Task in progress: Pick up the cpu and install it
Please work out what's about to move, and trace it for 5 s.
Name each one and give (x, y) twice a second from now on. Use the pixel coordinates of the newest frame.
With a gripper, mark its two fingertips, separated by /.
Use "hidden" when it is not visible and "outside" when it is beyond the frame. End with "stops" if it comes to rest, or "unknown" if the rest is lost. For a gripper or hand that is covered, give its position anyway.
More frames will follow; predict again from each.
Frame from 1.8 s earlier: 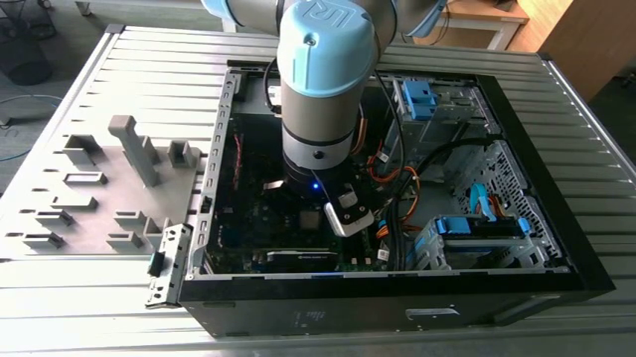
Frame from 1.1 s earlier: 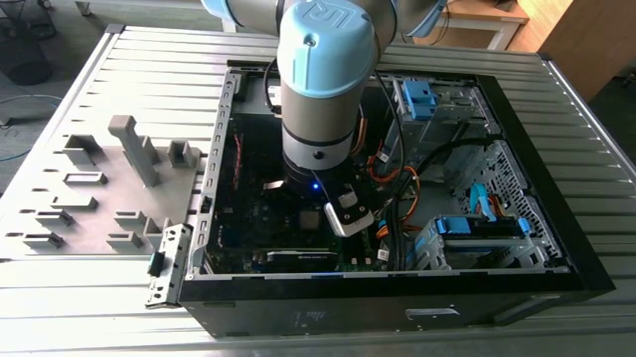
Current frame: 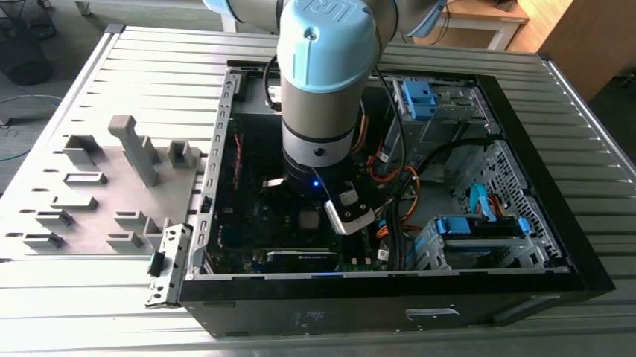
gripper: (328, 222)/(302, 223) (328, 220)/(302, 220) (329, 218)/(302, 218) (329, 217)/(302, 217) (329, 216)/(302, 217) (329, 216)/(302, 217) (324, 216)/(307, 217) (318, 217)/(312, 217) stops

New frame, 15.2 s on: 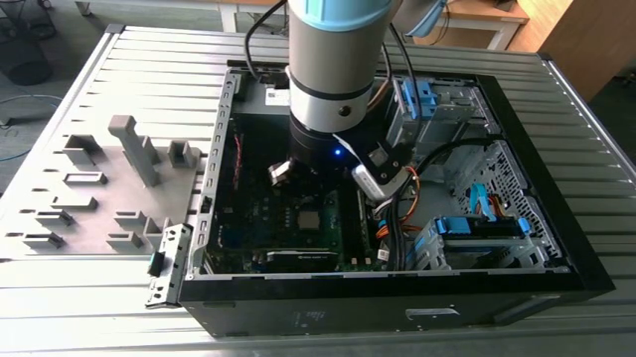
gripper: (321, 205)/(321, 205) (321, 205)/(321, 205) (321, 205)/(321, 205) (321, 205)/(320, 205) (321, 205)/(320, 205) (320, 205)/(320, 205) (320, 205)/(320, 205) (320, 205)/(320, 205) (326, 205)/(325, 205) (334, 205)/(334, 205) (338, 204)/(338, 204)

